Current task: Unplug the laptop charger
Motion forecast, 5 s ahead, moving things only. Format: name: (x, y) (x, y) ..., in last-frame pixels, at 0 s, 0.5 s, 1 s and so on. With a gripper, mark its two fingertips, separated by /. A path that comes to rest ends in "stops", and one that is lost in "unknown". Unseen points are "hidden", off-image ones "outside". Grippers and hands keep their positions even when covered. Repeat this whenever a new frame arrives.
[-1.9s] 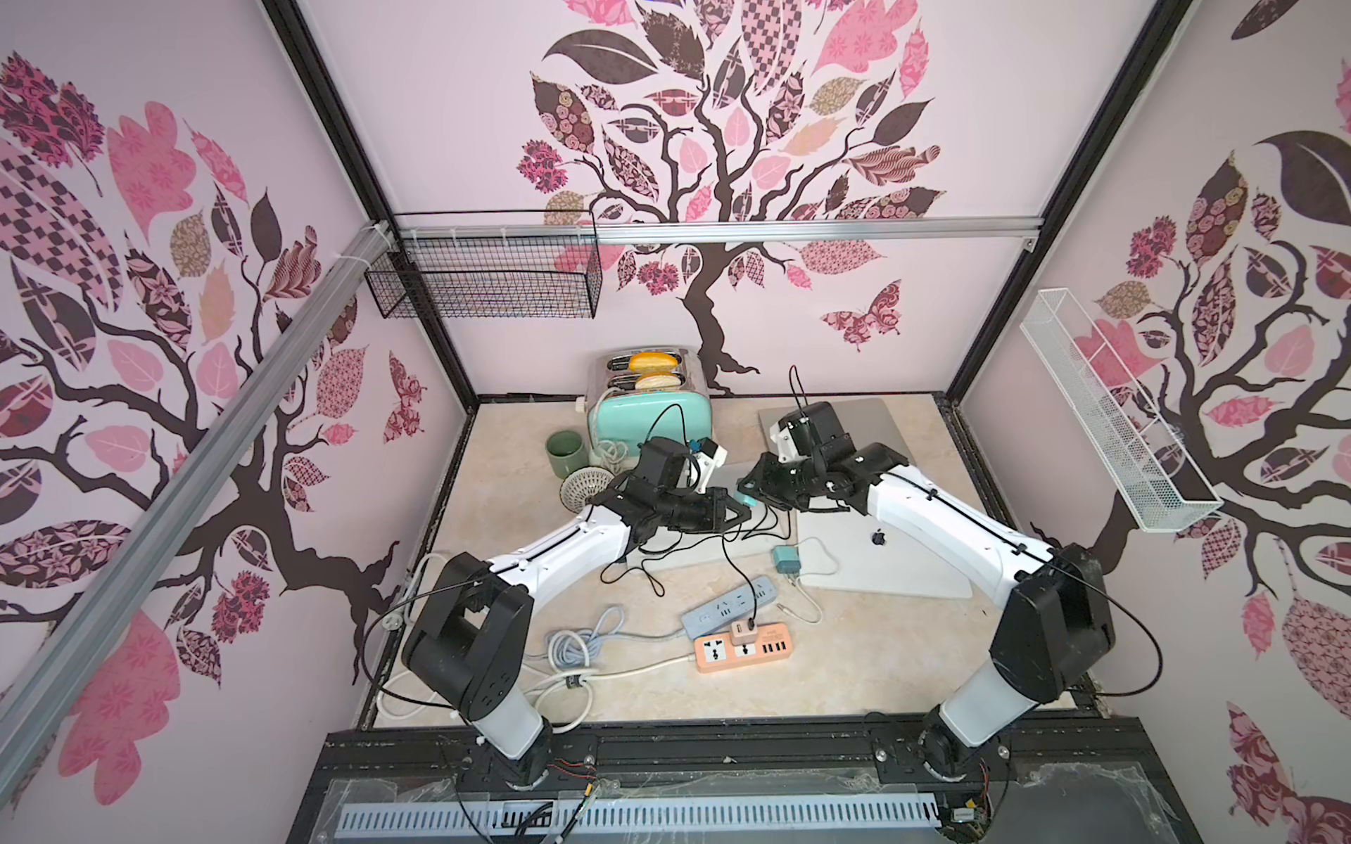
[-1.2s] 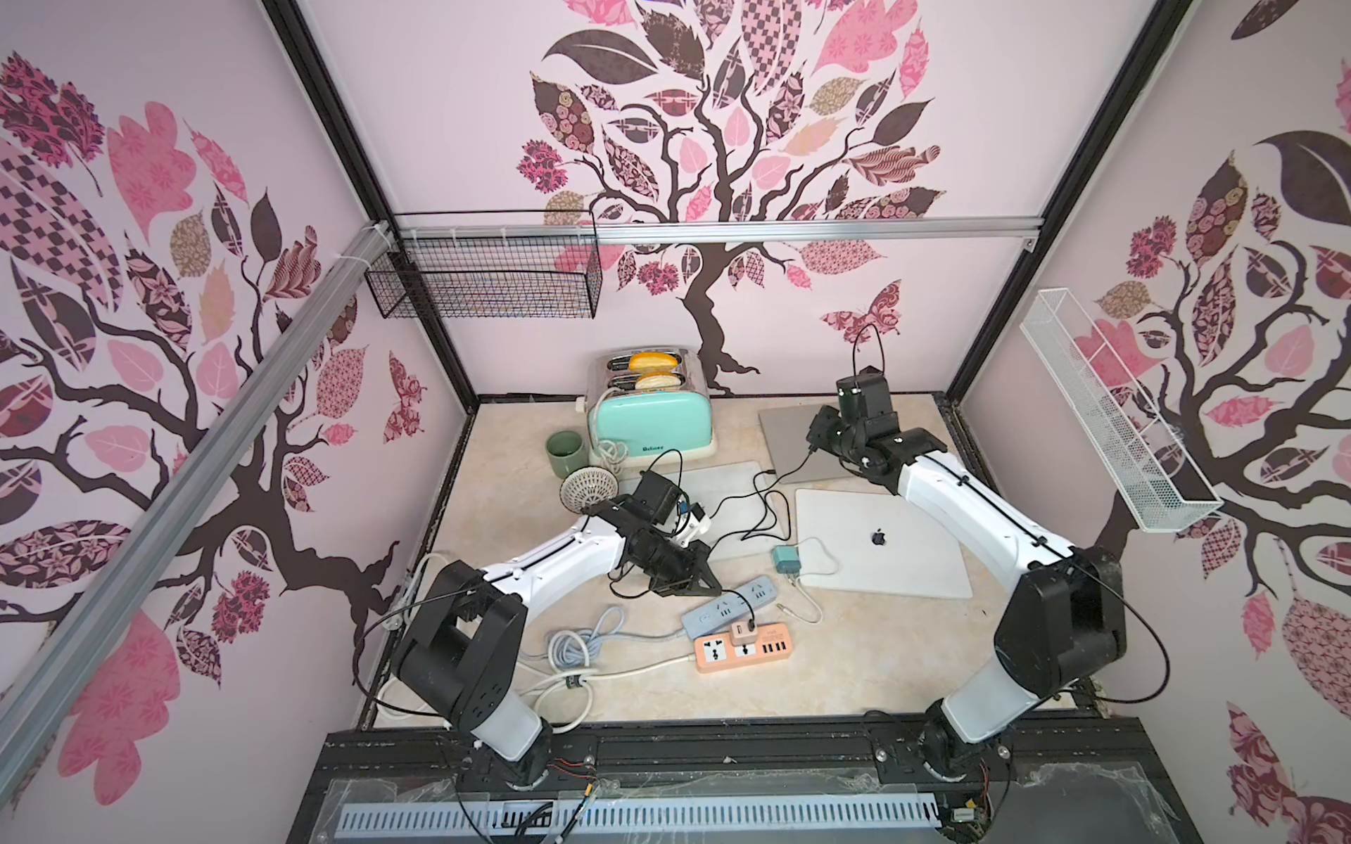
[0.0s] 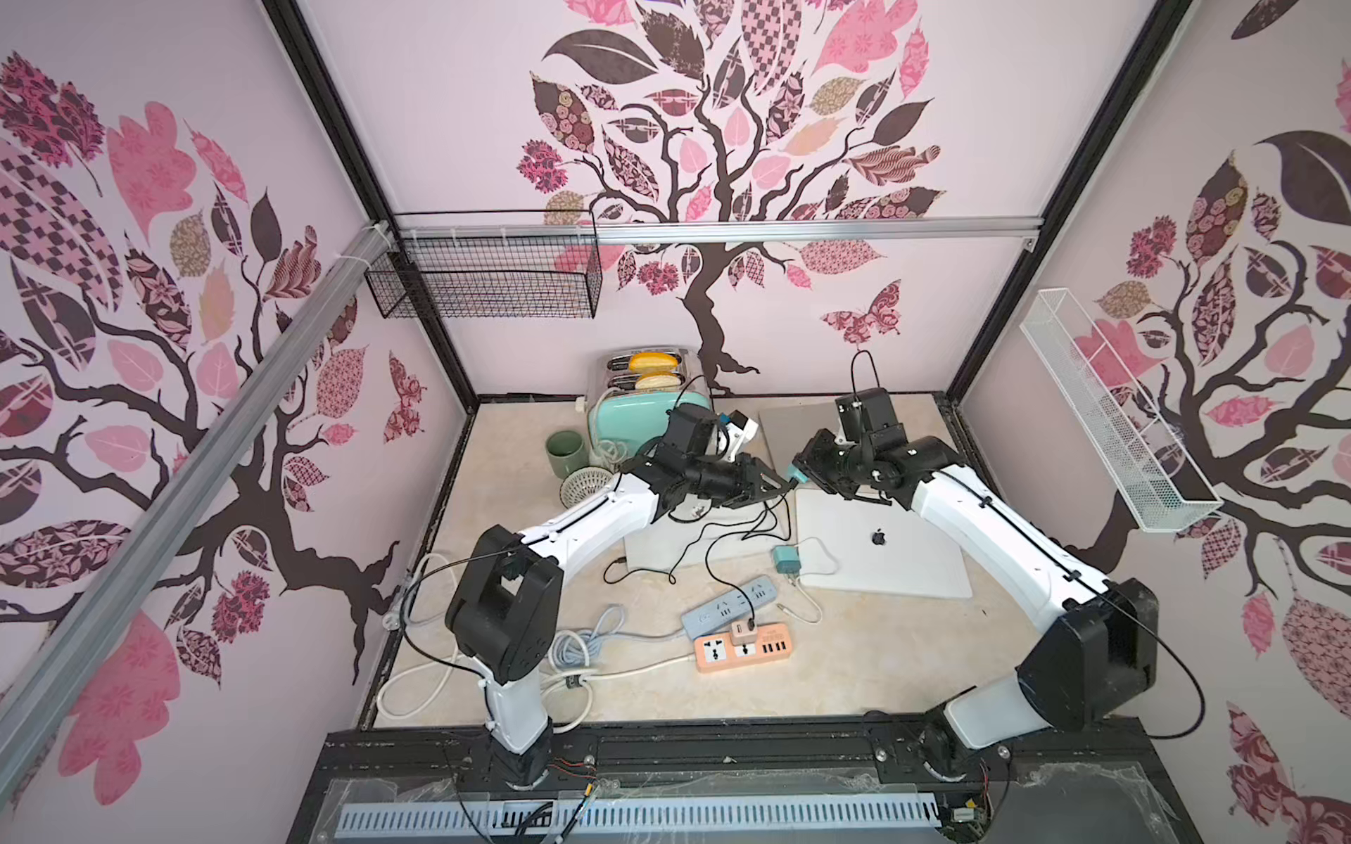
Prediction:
teal charger brick: (796, 475) (798, 479) (800, 482) (800, 485) (792, 492) (792, 493) (848, 460) (814, 500) (771, 554) stops
black charging cable: (697, 542) (697, 542) (697, 542) (696, 543) (692, 546) (692, 548) (689, 570) (665, 576) stops
robot's left gripper: (777, 492)/(788, 487) (789, 491)/(796, 488) (792, 492)/(799, 489) (800, 496)/(801, 495) (789, 507)/(790, 506) (787, 512)/(788, 512) (789, 566)/(790, 566) (731, 579)/(732, 579) (723, 589)/(724, 588) (720, 589)/(722, 589) (713, 582)/(733, 580)
robot's right gripper: (795, 461)/(804, 469) (794, 466)/(803, 474) (794, 468)/(804, 476) (801, 472)/(810, 480) (790, 479)/(799, 487) (789, 482)/(798, 490) (853, 444)/(859, 455) (808, 490)/(817, 498) (764, 545)/(774, 551) stops

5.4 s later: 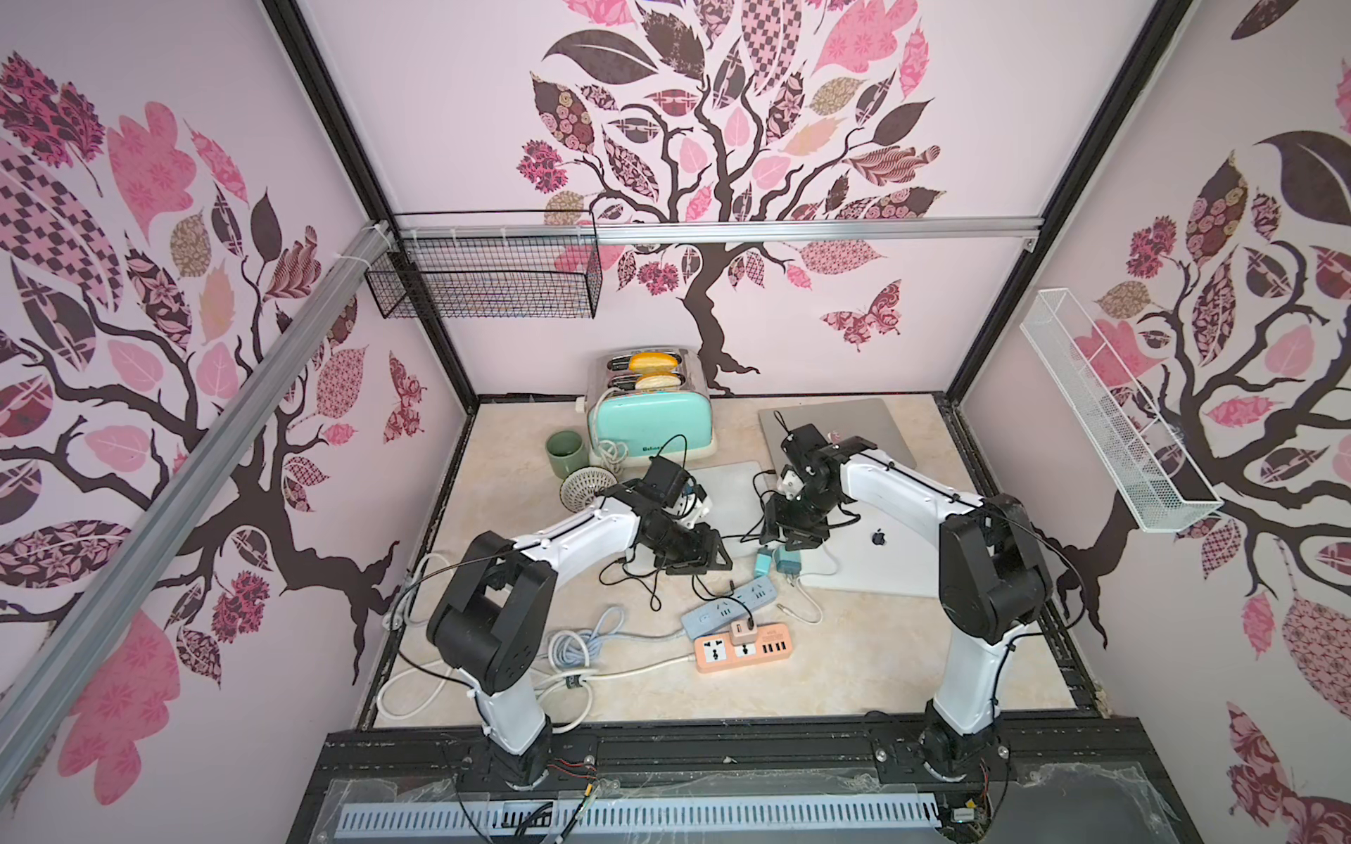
robot's left gripper: (705, 570)/(730, 566) (617, 558)/(639, 544) (589, 576)/(611, 565) (600, 570)/(617, 565) (608, 569)/(609, 569) (599, 577)/(600, 576) (593, 571)/(605, 567) (637, 575)/(676, 571) (679, 631)/(713, 633) (698, 625)/(726, 624) (708, 629)/(735, 630)
robot's right gripper: (760, 542)/(784, 548) (683, 517)/(719, 509) (663, 544)/(700, 534) (656, 552)/(695, 546) (655, 555)/(694, 549) (657, 554)/(697, 549) (662, 542)/(702, 532) (724, 542)/(770, 522) (770, 621)/(813, 598) (749, 626)/(782, 606) (745, 628)/(768, 613)

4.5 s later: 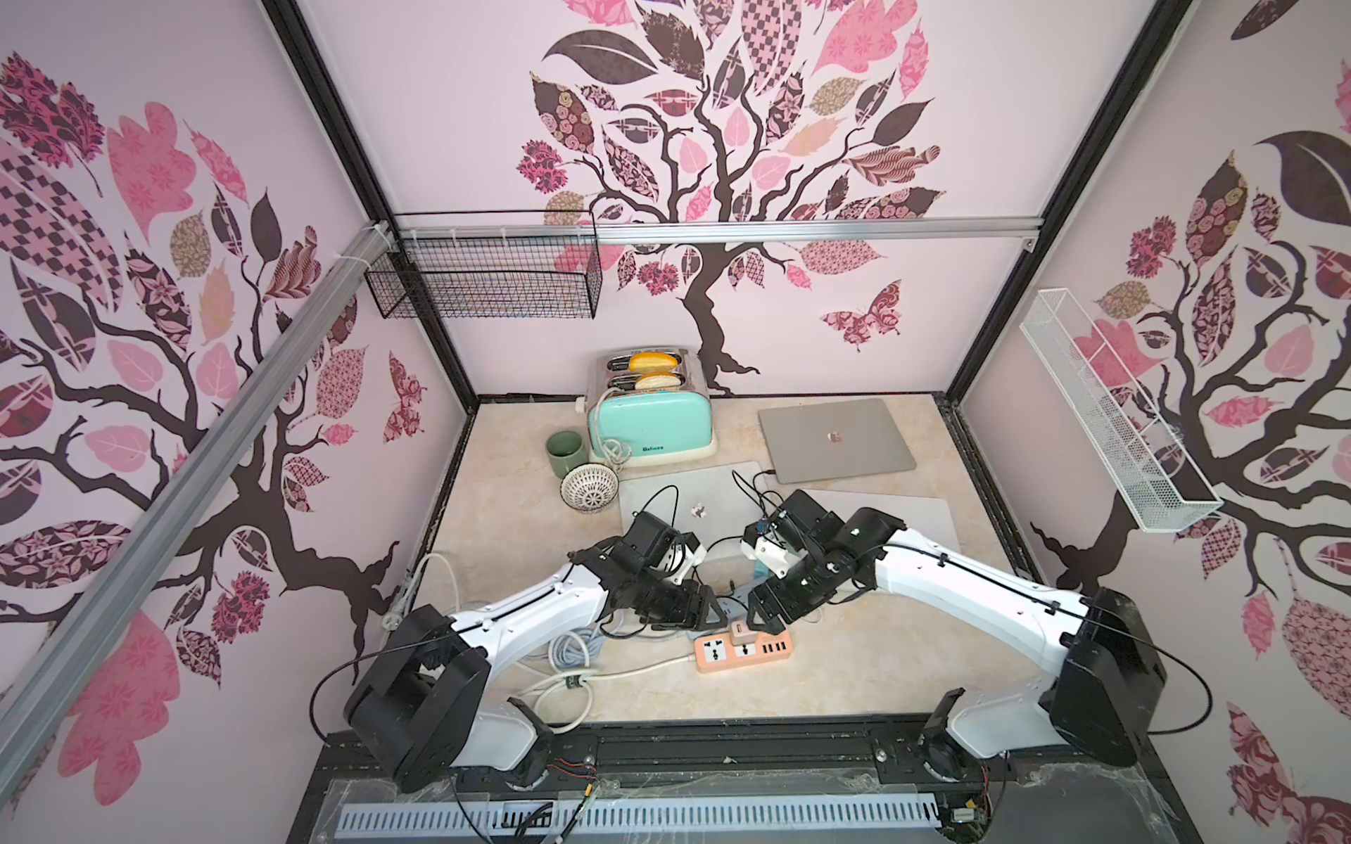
robot's left gripper: (698, 625)/(726, 624) (708, 629)/(735, 630) (711, 626)/(738, 627) (714, 625)/(739, 625) (716, 630)/(741, 630) (720, 635)/(744, 636) (724, 640)/(747, 640) (709, 631)/(740, 633) (698, 605)/(731, 608) (708, 522)/(737, 521) (706, 522)/(736, 516)
robot's right gripper: (749, 626)/(782, 606) (745, 628)/(768, 613) (748, 625)/(759, 619) (745, 626)/(757, 619) (746, 628)/(755, 624) (751, 627)/(753, 626) (744, 597)/(746, 596) (778, 569)/(780, 569) (775, 577)/(792, 575) (761, 520)/(798, 519) (759, 463)/(792, 484)

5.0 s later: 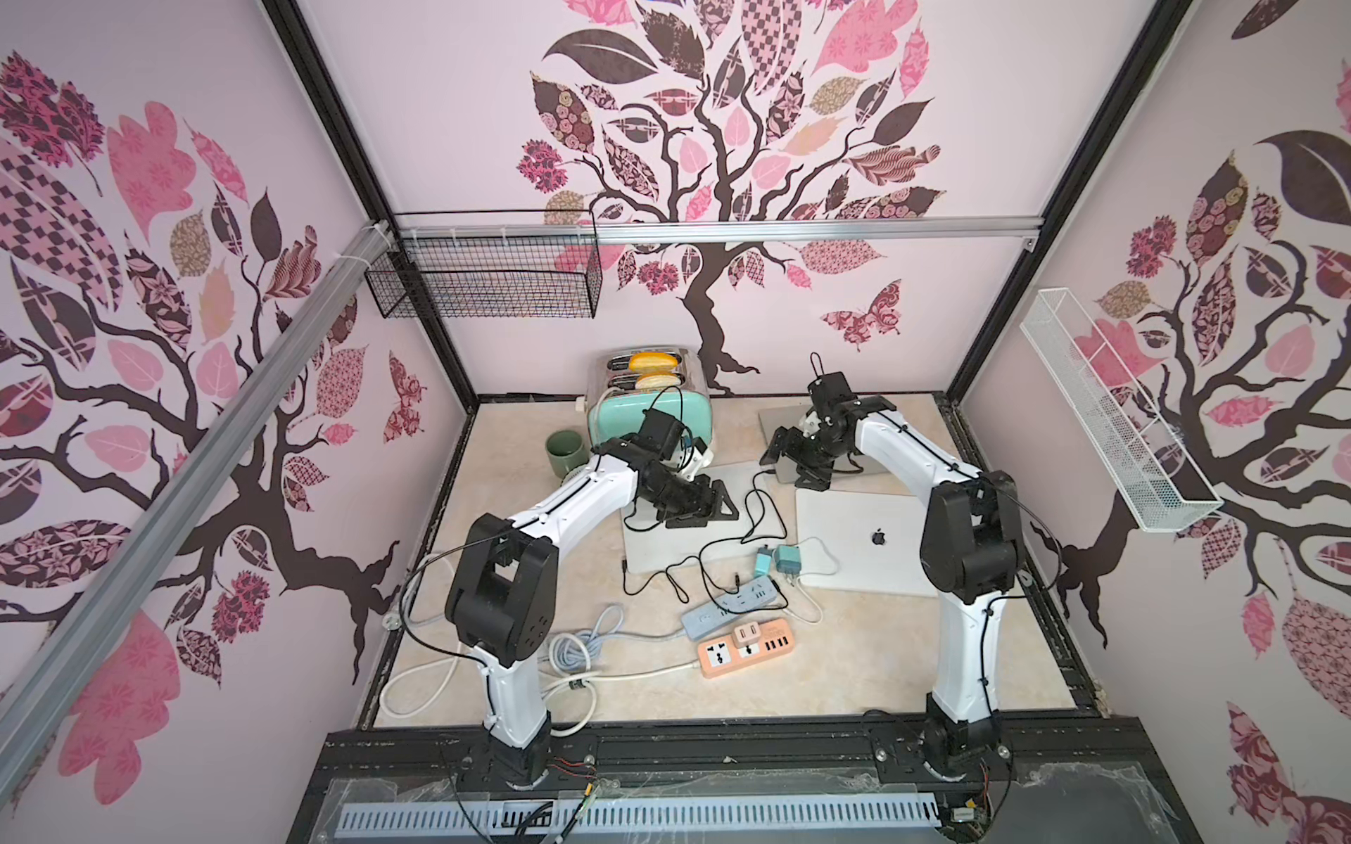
dark grey laptop: (836, 439) (836, 439) (836, 439) (834, 439) (834, 439) (834, 439) (832, 439) (830, 439) (829, 439) (822, 442) (806, 448)
robot's left gripper: (706, 522)/(736, 516) (697, 535)/(726, 526) (699, 531)/(728, 521) (699, 533)/(728, 523) (698, 534)/(727, 523) (698, 534)/(727, 523) (694, 541)/(724, 531) (684, 549)/(713, 539) (673, 551)/(702, 540) stops
robot's right gripper: (759, 463)/(792, 484) (749, 458)/(770, 483) (749, 453)/(762, 472) (743, 461)/(756, 478) (744, 472)/(755, 487) (741, 477)/(747, 484) (741, 480)/(742, 480) (733, 477)/(733, 477) (732, 478)/(732, 479) (733, 488)/(734, 489) (719, 491)/(720, 491)

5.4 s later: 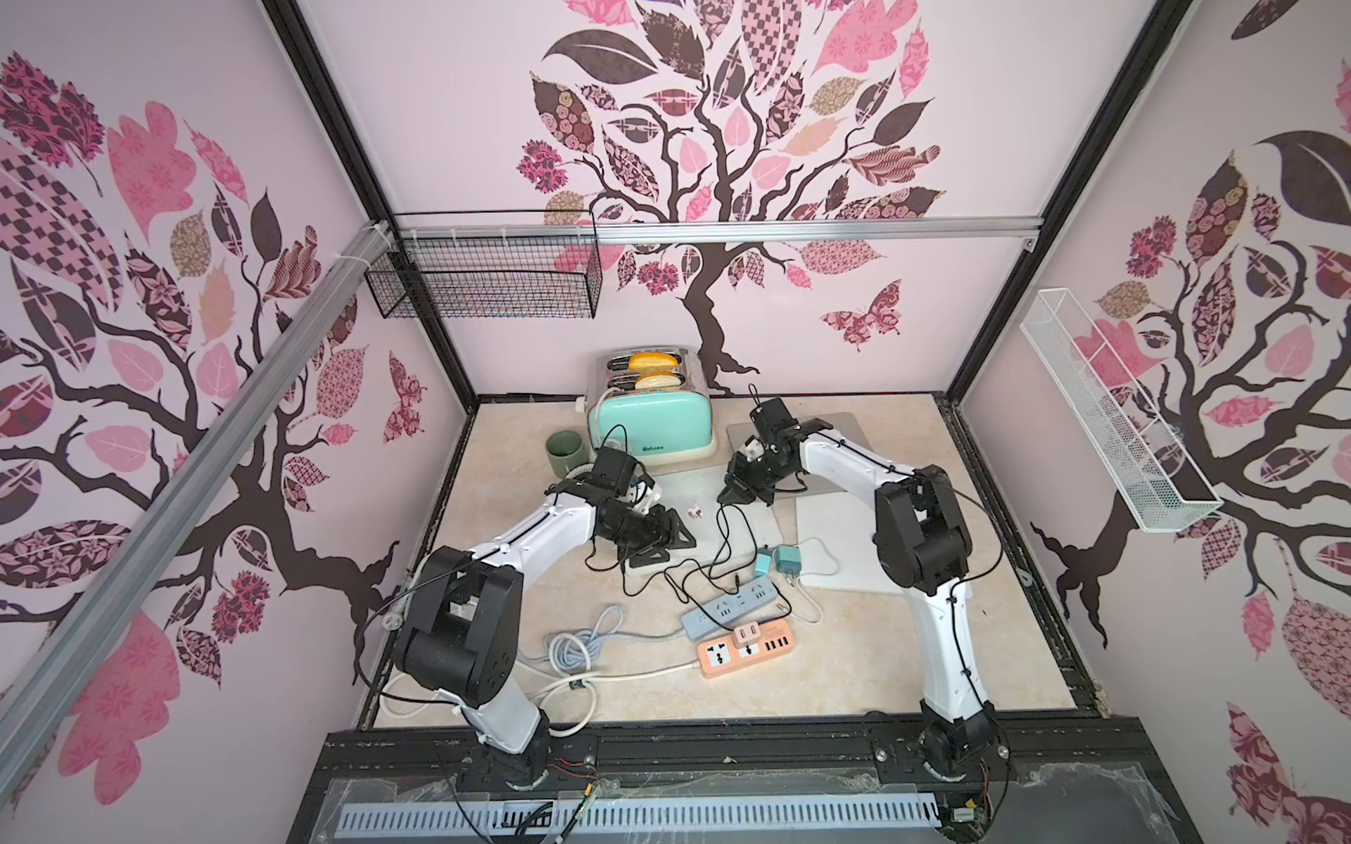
dark grey laptop: (802, 452) (808, 460) (808, 460) (811, 462) (817, 462) (832, 460) (832, 458) stops
robot's left gripper: (669, 557)/(694, 544) (703, 503)/(719, 494) (748, 498)/(754, 494) (758, 492)/(763, 489) (769, 500)/(772, 499) (777, 497)/(779, 496) (785, 491)/(790, 488) (775, 481)/(785, 475) (736, 494)/(747, 488) (719, 511)/(733, 504) (712, 503)/(727, 497)
robot's right gripper: (717, 501)/(718, 501) (752, 516)/(752, 517) (750, 511)/(751, 511) (752, 516)/(753, 517) (755, 522)/(755, 523) (746, 536)/(746, 536) (758, 530)/(760, 532) (771, 532)/(787, 544) (813, 493)/(833, 508) (809, 502)/(827, 519) (801, 496)/(817, 514)

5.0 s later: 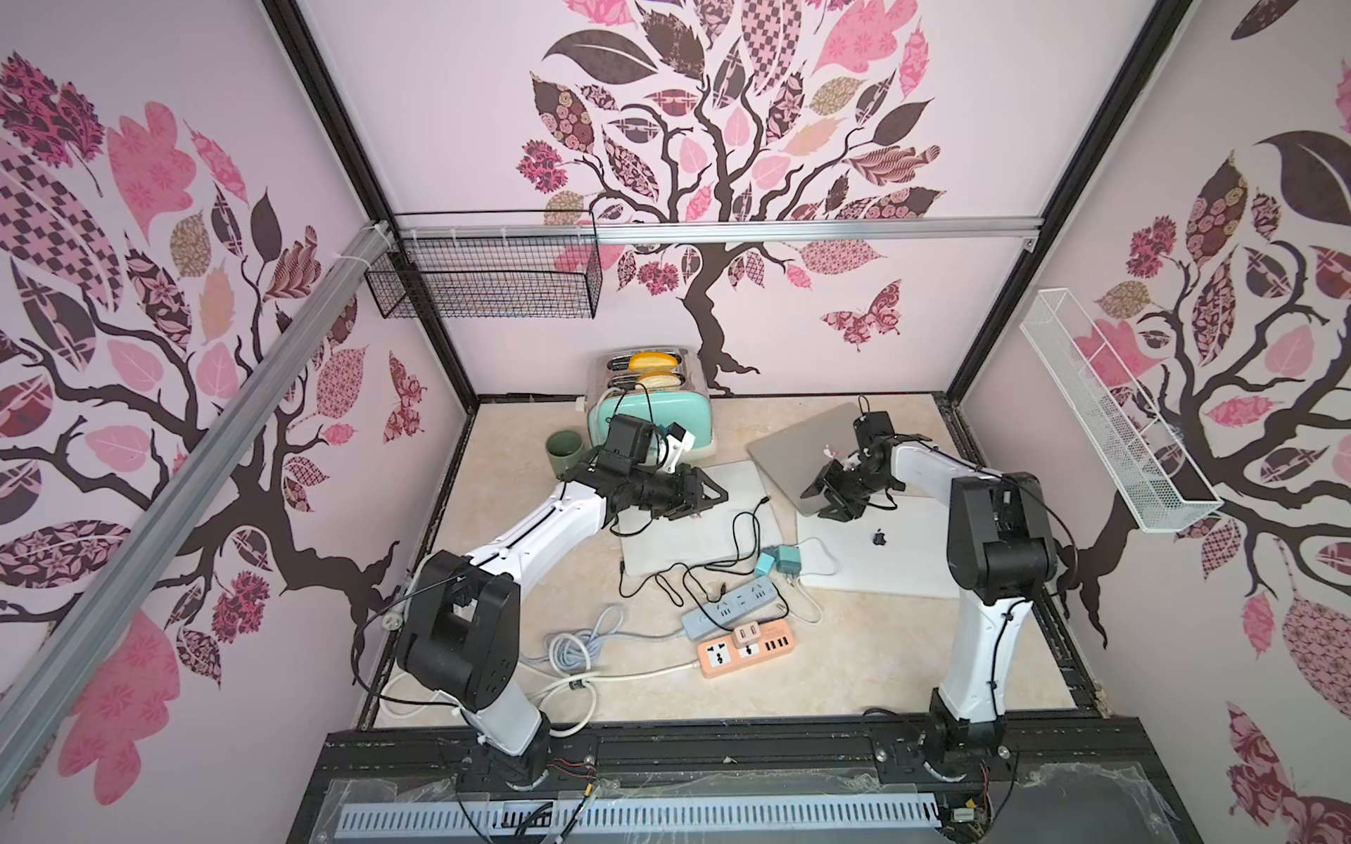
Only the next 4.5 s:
robot's left gripper: (712, 503)/(727, 497) (707, 512)/(722, 506) (702, 522)/(717, 515) (683, 525)/(699, 516) (670, 528)/(687, 519) (672, 523)/(689, 513) (666, 527)/(698, 512) (645, 599)/(687, 586) (650, 656)/(692, 642) (658, 676)/(694, 664)
robot's right gripper: (801, 496)/(817, 513) (786, 470)/(800, 488) (782, 467)/(795, 483) (721, 437)/(737, 451) (723, 458)/(742, 467) (734, 462)/(755, 470) (742, 458)/(766, 468) (770, 502)/(807, 510) (749, 609)/(793, 604) (739, 627)/(780, 624)

